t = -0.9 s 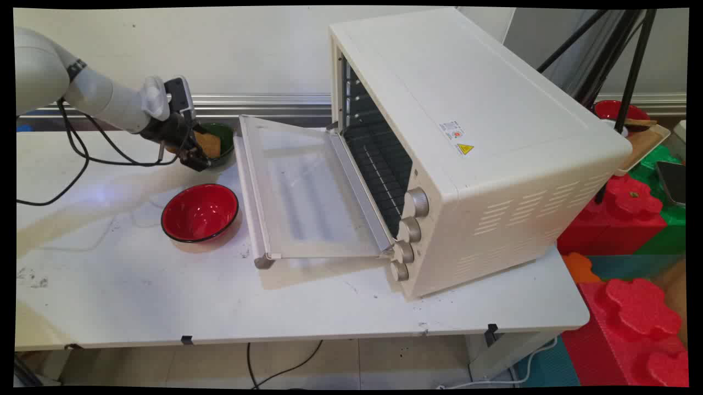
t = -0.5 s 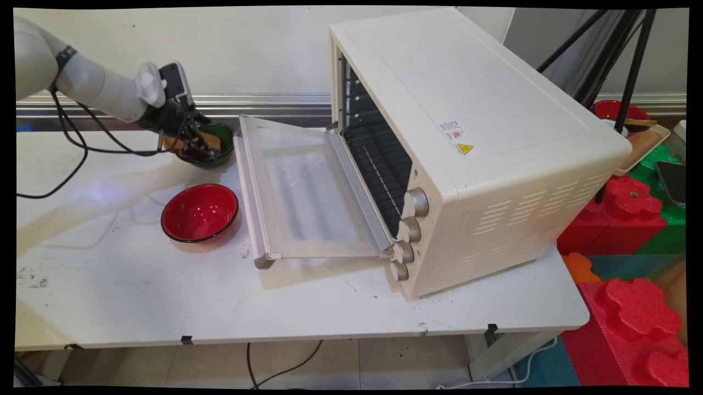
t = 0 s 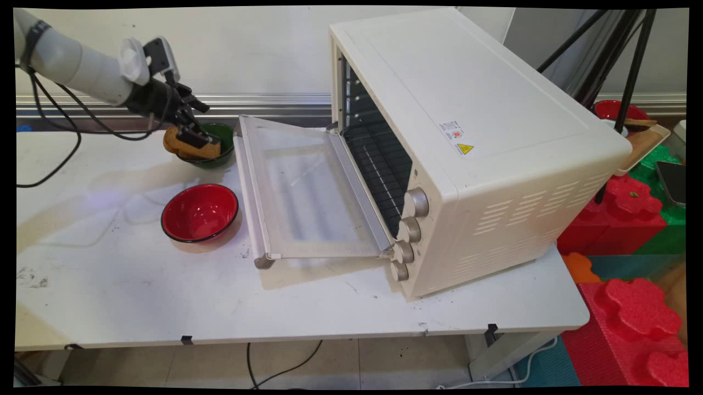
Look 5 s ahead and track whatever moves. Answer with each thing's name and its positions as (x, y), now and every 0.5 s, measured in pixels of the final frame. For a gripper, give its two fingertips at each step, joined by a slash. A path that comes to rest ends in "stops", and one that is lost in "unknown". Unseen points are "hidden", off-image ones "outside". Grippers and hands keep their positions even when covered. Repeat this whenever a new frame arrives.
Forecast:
robot gripper: (216, 142)/(208, 109) (211, 137)/(202, 105) (205, 146)/(198, 113) (196, 169)/(193, 132) (192, 196)/(192, 158) (201, 216)/(201, 177) (213, 225)/(213, 191) (225, 221)/(226, 198) (238, 216)/(239, 206) (248, 209)/(248, 204) (262, 195)/(262, 189)

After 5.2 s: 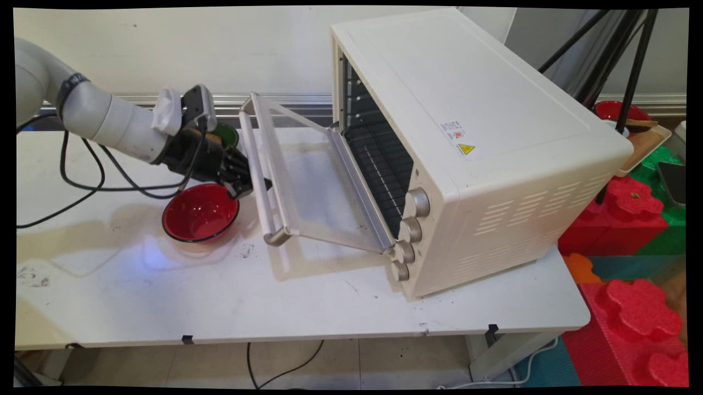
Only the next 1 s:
glass oven door: (312, 179) (320, 168) (343, 150)
robot gripper: (270, 187)/(270, 181) (281, 159)/(281, 155) (298, 129)/(298, 124)

